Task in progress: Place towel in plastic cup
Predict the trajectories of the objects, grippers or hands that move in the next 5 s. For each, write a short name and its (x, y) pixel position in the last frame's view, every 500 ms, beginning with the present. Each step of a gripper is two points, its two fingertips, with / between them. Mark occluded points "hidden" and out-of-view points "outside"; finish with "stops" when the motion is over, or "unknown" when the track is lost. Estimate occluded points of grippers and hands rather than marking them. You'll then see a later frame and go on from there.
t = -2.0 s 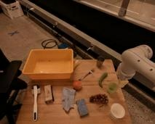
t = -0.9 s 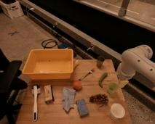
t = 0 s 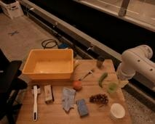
robot's right gripper: (120, 88)/(117, 74) (117, 86)/(110, 72) (101, 87)/(91, 74) (97, 88)/(86, 76) (93, 88)/(82, 77) (78, 92)/(66, 84) (74, 99)/(61, 93) (74, 100)/(61, 94) (72, 101)/(59, 96) (71, 103)/(59, 99) (70, 103)/(62, 100)

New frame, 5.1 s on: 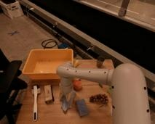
blue-grey towel: (68, 100) (69, 100) (68, 92) (78, 88) (96, 83) (101, 82) (102, 82) (110, 81) (114, 84) (114, 86) (112, 86)
robot's right gripper: (69, 103)/(64, 101) (67, 101)/(66, 100) (66, 94)/(65, 93) (76, 88)/(75, 87) (93, 83)/(93, 82) (99, 82)/(98, 81) (99, 82)/(98, 81) (108, 80)/(108, 79) (113, 84)/(111, 81) (114, 90)/(109, 80) (113, 91)/(107, 78)

